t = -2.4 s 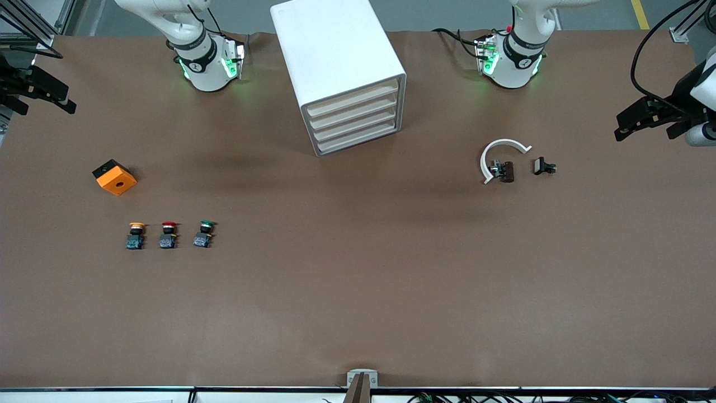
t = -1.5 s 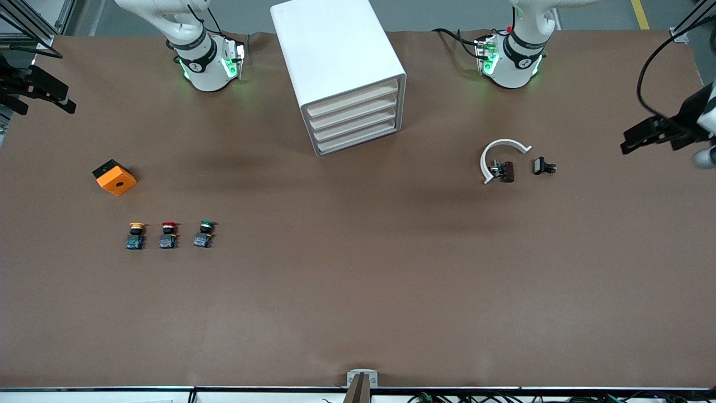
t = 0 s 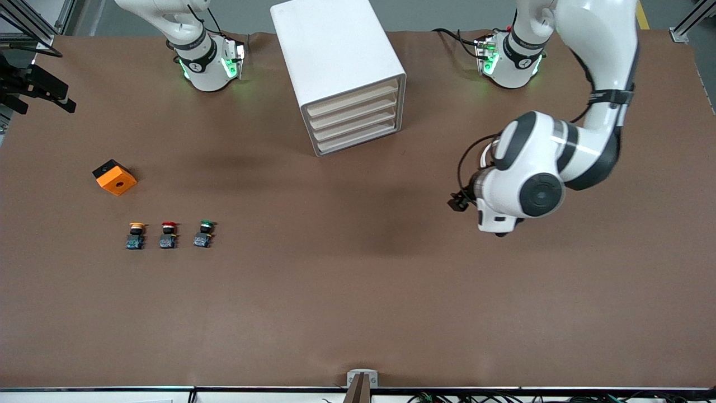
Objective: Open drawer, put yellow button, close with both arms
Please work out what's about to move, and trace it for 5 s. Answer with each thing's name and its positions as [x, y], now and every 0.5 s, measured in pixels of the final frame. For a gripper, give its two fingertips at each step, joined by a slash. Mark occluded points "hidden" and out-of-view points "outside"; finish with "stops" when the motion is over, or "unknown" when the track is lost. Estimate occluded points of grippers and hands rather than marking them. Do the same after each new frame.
white top drawer: [339, 56] [339, 56] [339, 56] [339, 56] [339, 56] [339, 56] [345, 71] [353, 94] [356, 103] stops
robot's left gripper: [455, 196]/[479, 172] [406, 170]/[408, 138] [383, 146]/[376, 119] [374, 129]/[366, 102] [363, 111]/[357, 90] [359, 100]/[357, 95] [364, 111]/[363, 107] [376, 132]/[374, 128] [386, 156]/[381, 138] [409, 180]/[403, 151] [460, 203]/[461, 166]
robot's right gripper: [28, 110]/[73, 109] [28, 110]/[73, 109] [28, 110]/[73, 109] [29, 109]/[73, 108] [29, 109]/[74, 108] [29, 109]/[74, 108] [35, 113]/[79, 111] [46, 154]/[85, 155] [55, 194]/[91, 196] [87, 226]/[119, 229] [109, 242]/[139, 244]

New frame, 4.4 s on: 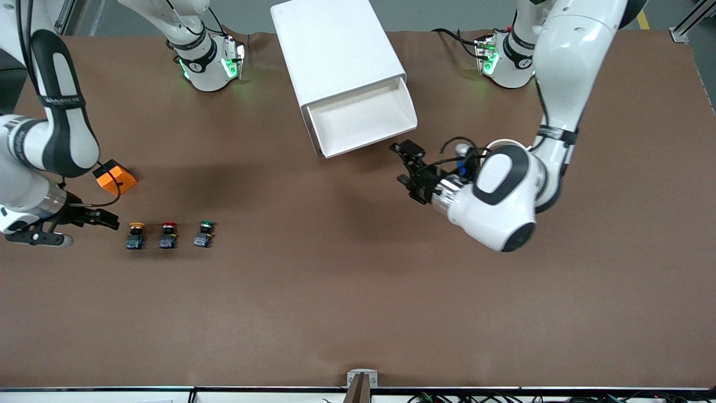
yellow push button: [135, 235] [135, 235] [135, 235] [135, 235] [129, 218] [155, 190] [236, 149] [313, 120] [346, 117] [378, 113] [380, 110]
robot's left gripper: [399, 175]/[392, 146] [455, 201]/[456, 165] [490, 206]/[495, 167] [513, 192]/[534, 158] [549, 174]/[582, 151] [556, 158]/[594, 146] [532, 162]/[569, 154] [501, 162]/[537, 158] [490, 164]/[525, 161] [485, 164]/[520, 162] [480, 161]/[514, 159]
robot's right gripper: [81, 223]/[114, 226] [106, 241]/[136, 243] [119, 243]/[148, 245] [129, 241]/[144, 242] [118, 228]/[131, 229] [145, 196]/[158, 201] [233, 148]/[246, 156] [305, 123]/[317, 132] [345, 125]/[356, 134] [365, 117]/[375, 127] [367, 113]/[378, 122]

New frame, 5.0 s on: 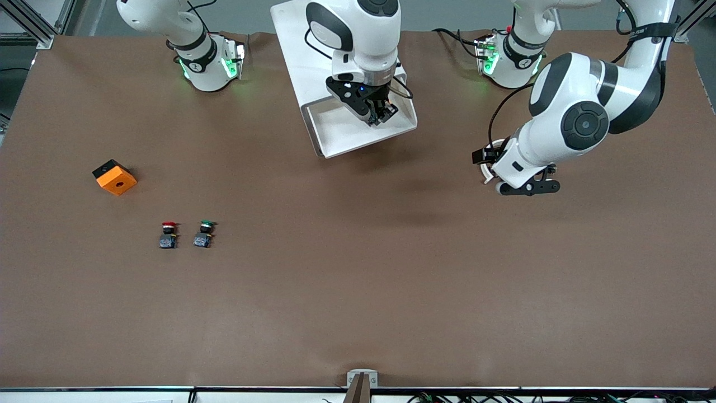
white top drawer: [356, 103] [356, 103] [356, 103] [356, 103] [353, 96] [350, 86] [343, 67] [339, 56] stops
robot's left gripper: [479, 161]/[514, 159] [468, 159]/[502, 157] [455, 162]/[489, 158] [421, 158]/[453, 152] [395, 148]/[426, 142] [380, 132]/[411, 125] [371, 113]/[401, 107] [368, 107]/[398, 100] [379, 124]/[409, 116] [437, 186]/[467, 171] [533, 194]/[568, 176]
robot's right gripper: [367, 113]/[378, 122] [362, 110]/[382, 127] [353, 118]/[380, 138] [288, 146]/[323, 161] [191, 162]/[233, 170] [101, 174]/[145, 175] [41, 166]/[84, 165] [25, 163]/[68, 163] [8, 154]/[55, 153] outside/[48, 132] [6, 130]/[57, 128]

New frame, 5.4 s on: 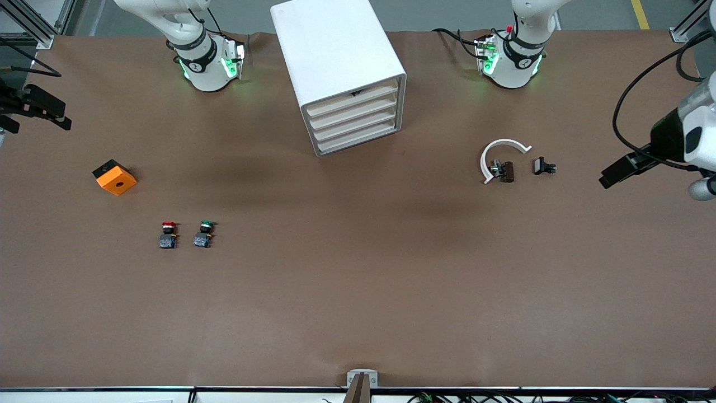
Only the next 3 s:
robot's left gripper: [605, 184]/[645, 165] [639, 151]/[689, 141] [632, 109]/[682, 105] [619, 99]/[669, 97] [615, 109]/[664, 107] stops

